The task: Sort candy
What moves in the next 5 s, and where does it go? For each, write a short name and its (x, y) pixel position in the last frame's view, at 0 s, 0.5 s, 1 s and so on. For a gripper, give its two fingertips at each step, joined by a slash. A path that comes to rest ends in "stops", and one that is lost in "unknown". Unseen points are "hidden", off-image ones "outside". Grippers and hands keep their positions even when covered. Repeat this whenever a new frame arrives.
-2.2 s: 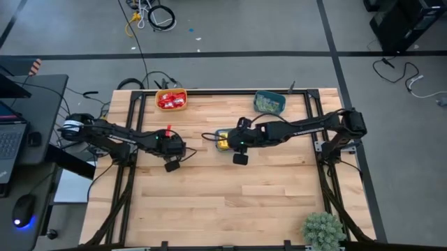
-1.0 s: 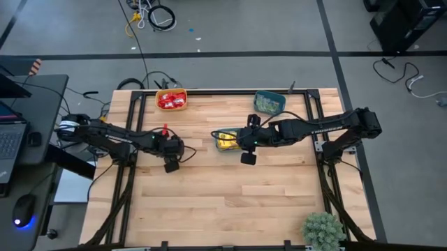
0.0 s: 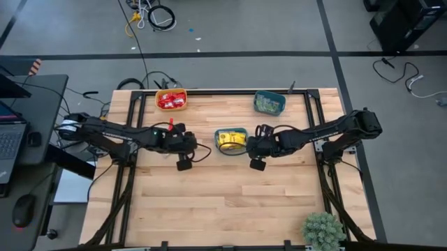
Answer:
pink wrapped candy: (168, 153) hidden hidden hidden hidden (210, 137) (221, 135) hidden hidden (222, 135) (221, 135)
robot's left gripper: (192, 147)/(192, 147) (174, 146)/(175, 149) (167, 146)/(170, 152) (172, 146)/(173, 148) (189, 144)/(189, 144) (206, 143)/(206, 143) (222, 141)/(222, 141) (225, 140)/(225, 141) (226, 135)/(226, 139) (221, 138)/(221, 138) (205, 139)/(205, 140)
robot's right gripper: (252, 148)/(253, 145) (251, 154)/(252, 151) (249, 155)/(250, 152) (249, 155)/(250, 152) (254, 151)/(256, 147) (246, 149)/(247, 146) (249, 153)/(250, 149) (259, 147)/(261, 144) (256, 148)/(258, 144) (238, 160)/(238, 160) (233, 155)/(233, 155)

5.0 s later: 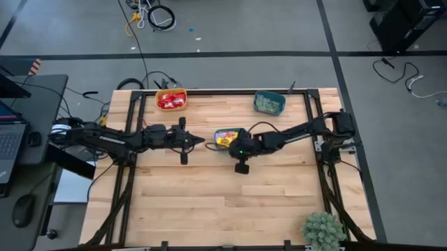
blue basket of yellow candies: (230, 139) (224, 123) (221, 118) (222, 116) (225, 107) (224, 104) stops
orange basket of red candies: (171, 100) (171, 100) (171, 100) (171, 100) (171, 100) (171, 100) (172, 100) (174, 100) (186, 101) (194, 103) (193, 102)
pink wrapped candy: (221, 135) (214, 122) (212, 118) (213, 115) (216, 104) (216, 101) stops
robot's left gripper: (205, 139)/(205, 140) (203, 139)/(203, 139) (210, 139)/(210, 139) (218, 131)/(218, 131) (214, 117)/(214, 117) (211, 114)/(211, 114) (186, 100)/(186, 100) (190, 101)/(190, 101) (202, 104)/(202, 104) (207, 104)/(207, 104) (215, 116)/(215, 116)
robot's right gripper: (233, 155)/(233, 155) (230, 133)/(230, 133) (230, 121)/(230, 121) (238, 122)/(238, 122) (233, 125)/(233, 125) (231, 115)/(231, 115) (229, 112)/(229, 112) stops

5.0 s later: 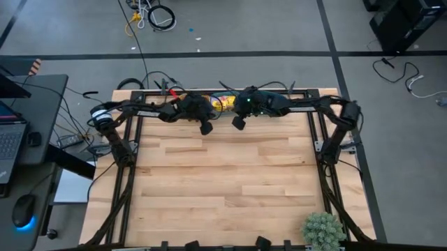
teal basket of green candies: (269, 103) (269, 103) (270, 103) (262, 102) (258, 101) (258, 101) (258, 101) (257, 101) (255, 100) stops
robot's left gripper: (215, 116)/(215, 116) (211, 104)/(211, 104) (210, 100)/(210, 100) (203, 99)/(203, 99) (203, 102)/(203, 102) (208, 100)/(208, 100) (202, 101)/(202, 101) (194, 106)/(194, 106) (194, 107)/(194, 107) (194, 107)/(194, 107) (196, 111)/(196, 111)
robot's right gripper: (232, 110)/(232, 110) (252, 100)/(252, 100) (259, 97)/(259, 97) (250, 100)/(250, 100) (244, 99)/(244, 99) (240, 97)/(240, 97) (272, 100)/(272, 100) (270, 103)/(270, 103) (272, 98)/(272, 98) (267, 100)/(267, 100) (261, 94)/(261, 94)

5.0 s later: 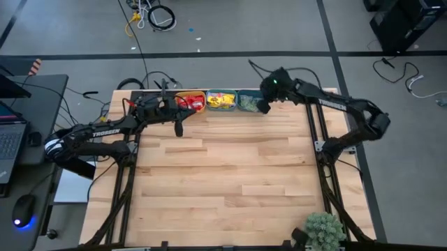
robot's left gripper: (196, 111)/(196, 111) (198, 115)/(198, 115) (199, 115)/(199, 115) (199, 118)/(199, 118) (196, 123)/(196, 123) (182, 129)/(182, 129) (174, 130)/(174, 130) (173, 138)/(173, 138) (174, 145)/(174, 145) stops
robot's right gripper: (261, 94)/(261, 94) (249, 115)/(249, 115) (252, 132)/(252, 132) (268, 139)/(268, 139) (270, 140)/(270, 140) (270, 140)/(270, 140) (271, 142)/(271, 142) (277, 141)/(277, 141) (280, 143)/(280, 143) (279, 145)/(279, 145) (280, 147)/(280, 147)

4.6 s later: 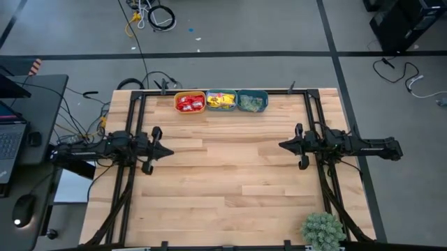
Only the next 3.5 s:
robot's left gripper: (174, 153)/(174, 153) (174, 146)/(174, 146) (176, 142)/(176, 142) stops

